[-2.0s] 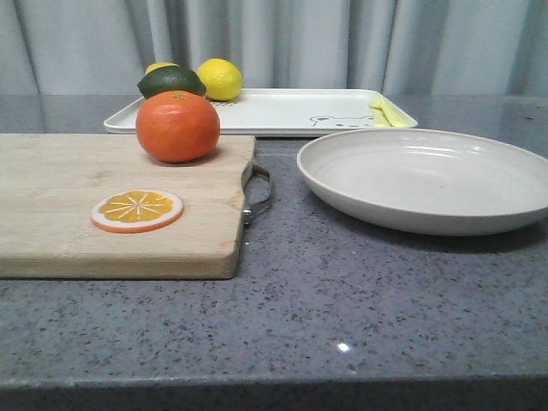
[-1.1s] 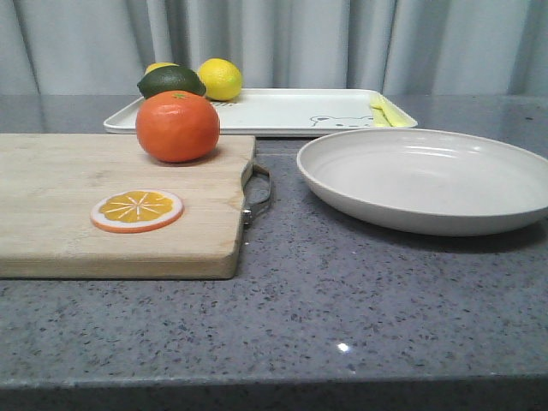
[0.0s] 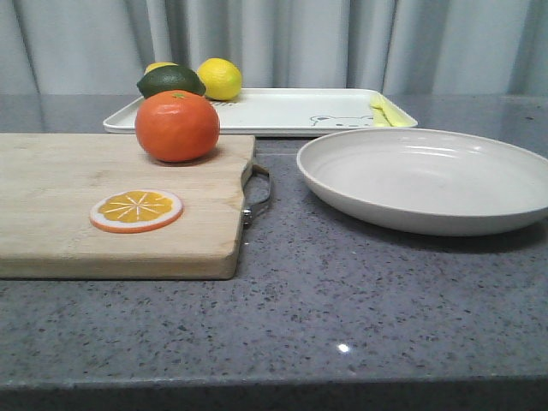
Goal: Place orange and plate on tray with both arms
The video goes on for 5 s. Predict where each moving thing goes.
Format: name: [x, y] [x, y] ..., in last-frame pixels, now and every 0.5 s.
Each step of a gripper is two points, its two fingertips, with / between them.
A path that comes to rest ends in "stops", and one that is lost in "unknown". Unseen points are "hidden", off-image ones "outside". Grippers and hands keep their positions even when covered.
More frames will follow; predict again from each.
whole orange: [177, 126] [177, 126] [177, 126] [177, 126] [177, 126] [177, 126] [177, 126] [183, 128] [263, 132] [342, 136] [406, 141]
robot's left gripper: outside outside outside outside outside [164, 63]/[220, 54] [167, 105]/[222, 99] [165, 113]/[215, 108] [177, 101]/[217, 96] [295, 64]/[342, 53] [383, 131]/[435, 125]

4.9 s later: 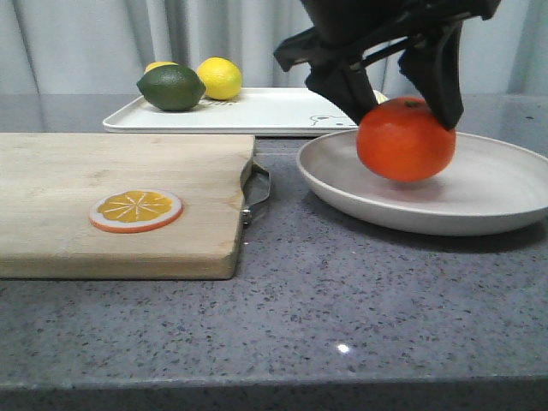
whole orange: [406, 140] [408, 146] [410, 152] [411, 158] stops
robot's left gripper: [378, 120]/[430, 113] [380, 134]/[438, 128] [376, 135]/[443, 127] [382, 99]/[441, 91] outside [325, 7]/[325, 7] outside outside outside stops
robot's right gripper: outside outside outside outside outside outside outside outside outside [545, 112]/outside [532, 162]/outside

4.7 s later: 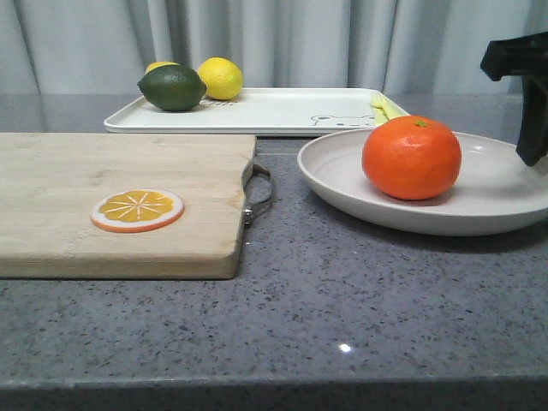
whole orange: [411, 158] [409, 158] [408, 159] [406, 159] [343, 110] [292, 82] [259, 85] [244, 89] [241, 94] stops
round white plate: [429, 180] [428, 181] [426, 182] [425, 182] [387, 122] [347, 87] [303, 90] [282, 96] [280, 104] stops
robot's right gripper: [537, 147]/outside [533, 162]/outside [537, 156]/[544, 157] [533, 156]/[539, 157] [512, 75]/[516, 76] [424, 60]/[427, 61] [367, 71]/[369, 72] [352, 96]/[354, 97] [348, 96]/[364, 102] [387, 36]/[387, 36] [380, 2]/[380, 2]

